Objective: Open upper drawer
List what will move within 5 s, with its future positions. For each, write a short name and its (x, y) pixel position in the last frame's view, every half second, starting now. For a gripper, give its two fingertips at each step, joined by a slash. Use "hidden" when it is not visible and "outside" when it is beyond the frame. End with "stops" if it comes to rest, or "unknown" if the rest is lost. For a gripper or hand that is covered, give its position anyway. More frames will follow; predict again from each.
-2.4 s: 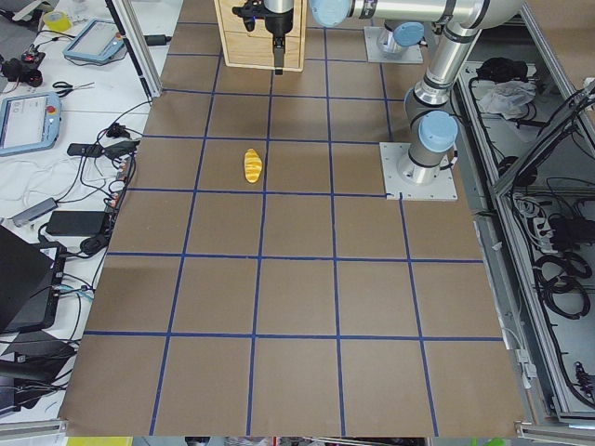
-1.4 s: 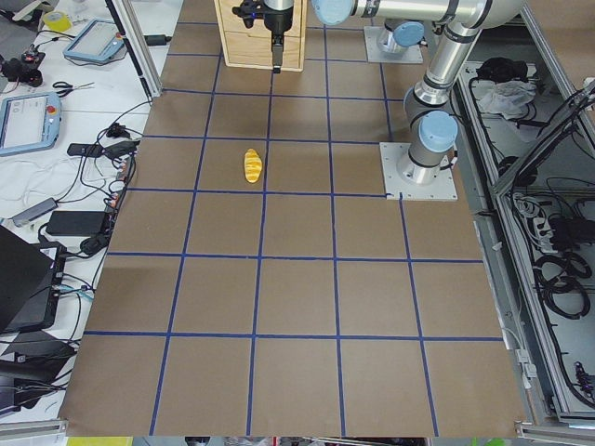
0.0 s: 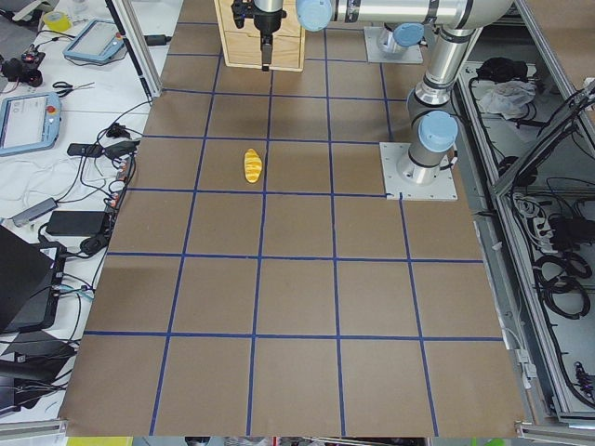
black gripper: (265, 71)/(266, 67) (259, 59)/(260, 56) (253, 51)/(255, 48) (251, 46)/(254, 43) (254, 42)/(256, 39) (256, 38)/(258, 35) (258, 36)/(260, 33) stops

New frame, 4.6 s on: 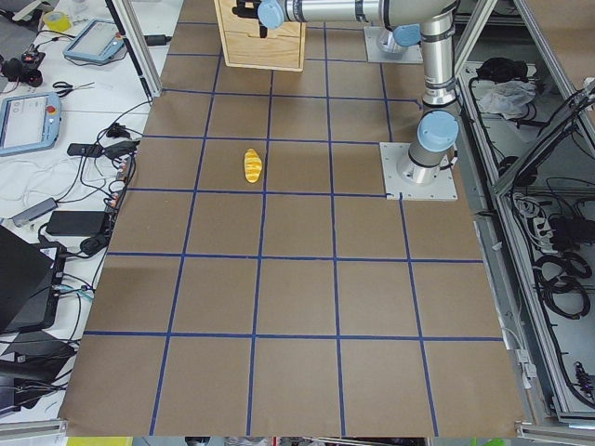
wooden upper drawer with black handle: (260, 13) (260, 13) (260, 14) (260, 14) (260, 16) (259, 17) (259, 21) (258, 26) (257, 31) (256, 34) (256, 36)
black gripper: (262, 38)/(264, 35) (260, 40)/(262, 37) (259, 42)/(261, 39) (257, 43)/(259, 40) (256, 45)/(258, 42) (255, 46)/(257, 43) (252, 50)/(254, 47) (248, 55)/(251, 52) (244, 60)/(246, 56) stops

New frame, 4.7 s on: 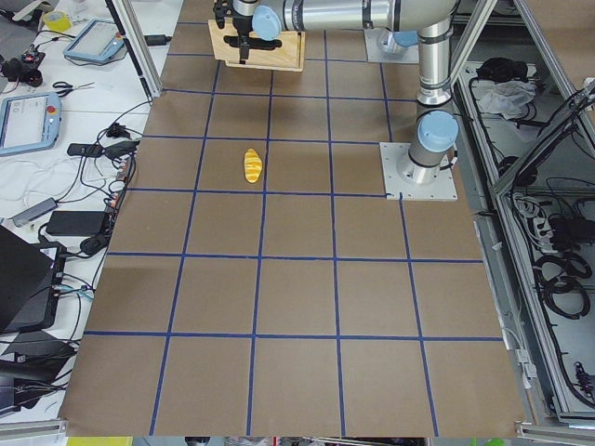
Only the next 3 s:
black gripper: (242, 63)/(244, 59) (244, 63)/(246, 59) (246, 68)/(247, 64) (247, 72)/(248, 68) (249, 77)/(250, 72) (252, 80)/(253, 76) (254, 84)/(255, 79)

